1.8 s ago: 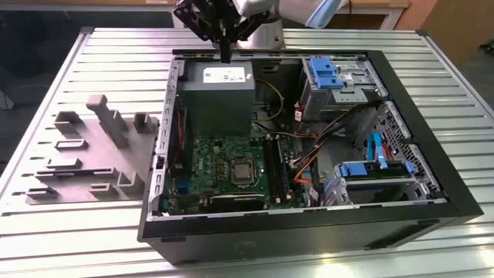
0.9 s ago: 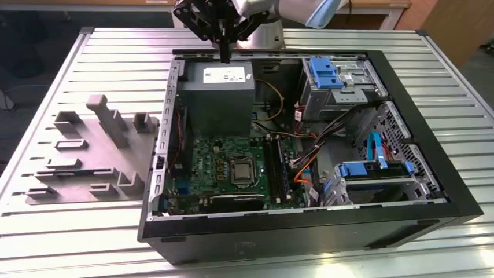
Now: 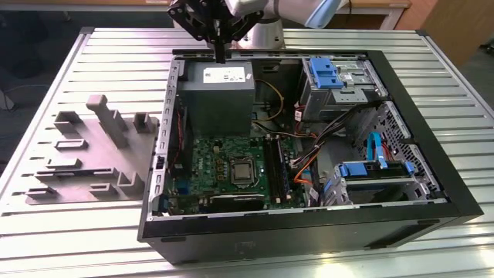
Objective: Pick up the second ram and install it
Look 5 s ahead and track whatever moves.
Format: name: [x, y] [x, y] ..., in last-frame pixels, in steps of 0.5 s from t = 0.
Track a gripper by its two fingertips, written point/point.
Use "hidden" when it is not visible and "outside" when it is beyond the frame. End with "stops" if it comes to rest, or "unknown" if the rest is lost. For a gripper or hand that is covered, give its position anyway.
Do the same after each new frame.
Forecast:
gripper: [221, 66]/[221, 66] [212, 66]/[212, 66] [202, 67]/[202, 67] [189, 67]/[189, 67] [178, 68]/[177, 68] [170, 71]/[170, 71] [165, 74]/[164, 74] [158, 79]/[158, 79] [151, 83]/[150, 83] [142, 87]/[142, 87] [131, 91]/[130, 91]

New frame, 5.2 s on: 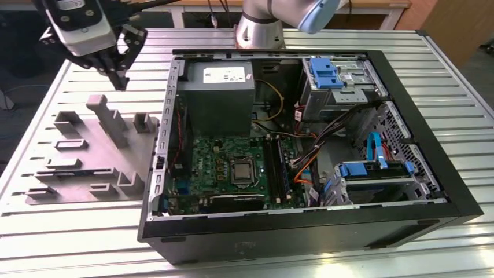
gripper: [126, 92]/[125, 92] [116, 96]/[116, 96] [108, 100]/[107, 100] [102, 105]/[102, 105] [97, 111]/[96, 111] [91, 116]/[91, 116] [86, 120]/[86, 120] [81, 124]/[81, 124] [76, 128]/[76, 128] [71, 132]/[70, 132] [64, 136]/[64, 136]

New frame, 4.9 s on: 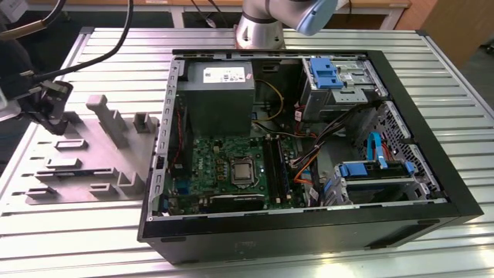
gripper: [65, 135]/[65, 135] [61, 139]/[61, 139] [60, 142]/[59, 142] stops

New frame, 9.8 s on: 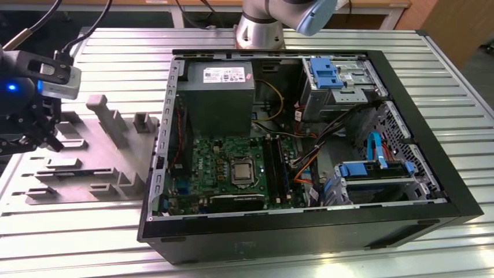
gripper: [61, 152]/[60, 152] [61, 153]/[61, 153] [61, 154]/[61, 154] [61, 155]/[61, 155] [61, 155]/[61, 156] [63, 157]/[63, 157] [64, 160]/[64, 160] [64, 162]/[64, 163] [65, 165]/[65, 165] [67, 167]/[67, 168] [69, 169]/[69, 169]

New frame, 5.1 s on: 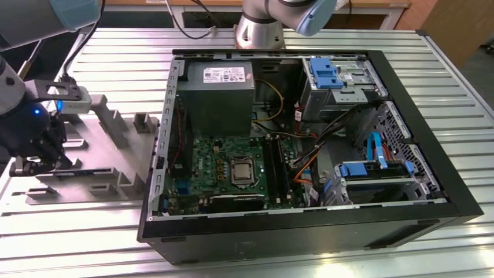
gripper: [69, 169]/[69, 169] [69, 168]/[68, 170] [71, 165]/[67, 174] [71, 167]/[67, 176] stops

